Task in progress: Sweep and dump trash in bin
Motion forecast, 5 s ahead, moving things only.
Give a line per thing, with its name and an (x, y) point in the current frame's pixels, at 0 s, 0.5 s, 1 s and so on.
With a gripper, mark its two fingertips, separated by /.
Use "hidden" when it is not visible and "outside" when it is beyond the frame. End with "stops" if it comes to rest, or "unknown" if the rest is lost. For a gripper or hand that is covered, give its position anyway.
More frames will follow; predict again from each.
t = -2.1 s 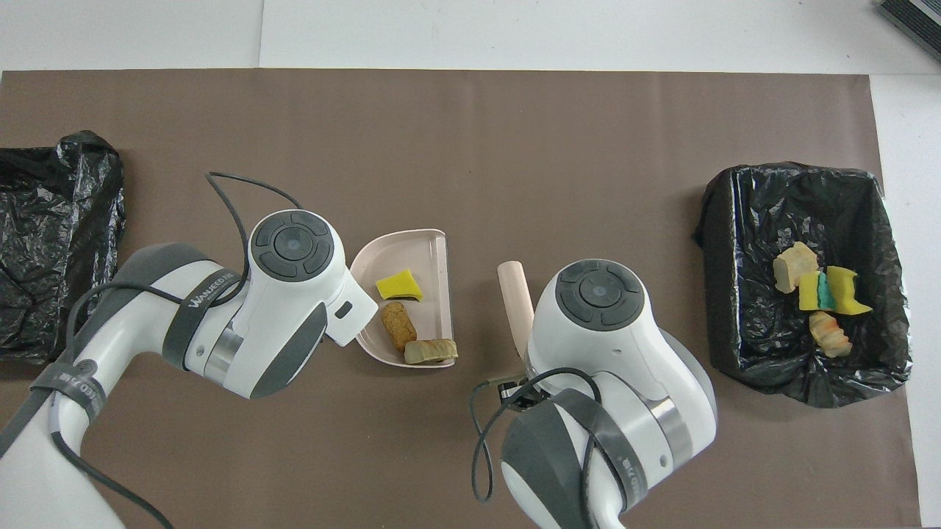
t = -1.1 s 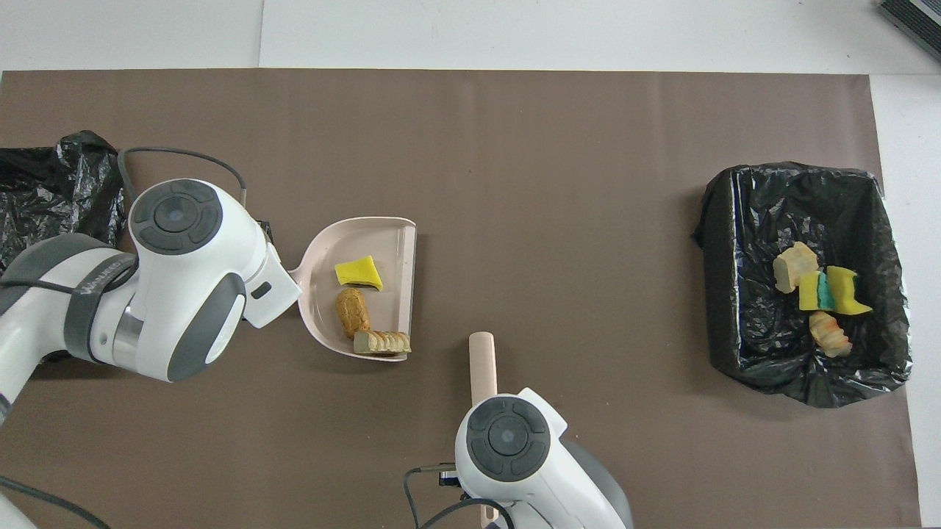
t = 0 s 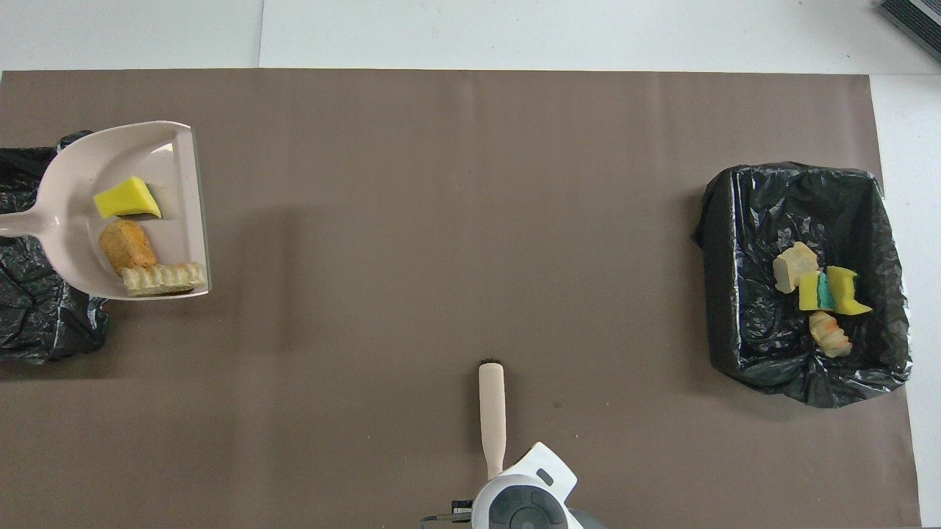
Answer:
beige dustpan: (94, 215) (28, 218) (9, 231) hidden hidden hidden hidden (12, 188) (91, 176) (207, 159) (352, 157)
beige hand brush: (496, 463) (501, 453) (503, 438) stops
yellow sponge piece: (126, 198) (46, 203) hidden hidden hidden hidden hidden hidden hidden hidden hidden
orange-brown bread piece: (126, 245) (50, 248) hidden hidden hidden (0, 258) (0, 263) hidden hidden (0, 263) (0, 263)
pale ridged pastry piece: (163, 278) (84, 274) (15, 289) hidden (19, 291) stops
robot's left gripper: (3, 236)/(1, 212) outside outside outside outside outside outside outside outside (107, 180)/(100, 158) (325, 214)/(309, 201)
robot's right gripper: (505, 507)/(489, 507) (512, 499)/(497, 499) (514, 482)/(498, 482) (522, 480)/(490, 481) (535, 447)/(477, 446) (588, 354)/(527, 344) (699, 293)/(633, 276) (789, 285)/(712, 271) (841, 279)/(763, 265) (841, 278)/(763, 264) (883, 293)/(806, 272)

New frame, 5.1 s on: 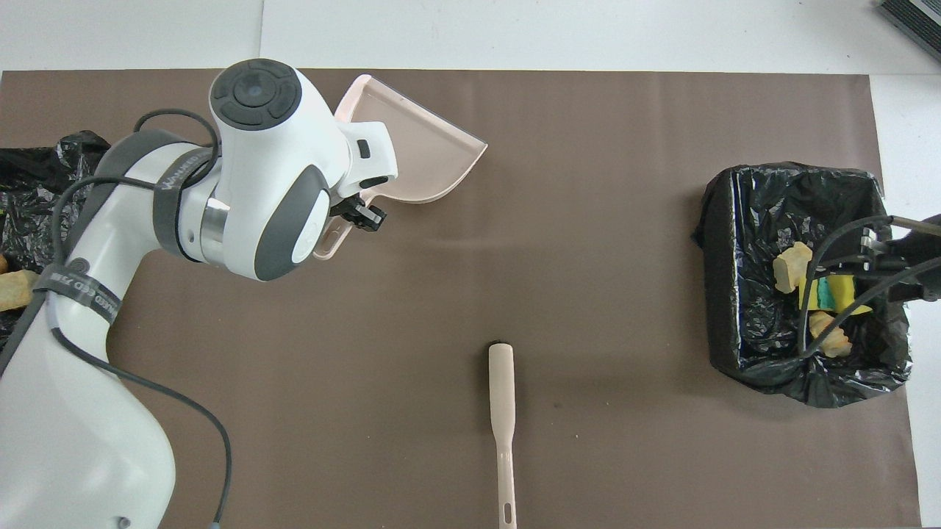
beige dustpan: (394, 157) (450, 171) (477, 184) (490, 198) stops
robot's left gripper: (361, 218)/(343, 208) (445, 223)/(426, 223) (485, 233)/(467, 233) (497, 247)/(478, 246) (510, 248)/(462, 246) (458, 231)/(399, 225) (347, 216)/(281, 208) (225, 235)/(149, 220) (108, 264)/(20, 250) (69, 299)/outside (41, 280)/outside
robot's right gripper: (889, 293)/(811, 272) (877, 292)/(800, 273) (878, 292)/(800, 273) (878, 291)/(801, 273) (911, 264)/(830, 265) (907, 270)/(826, 271) stops

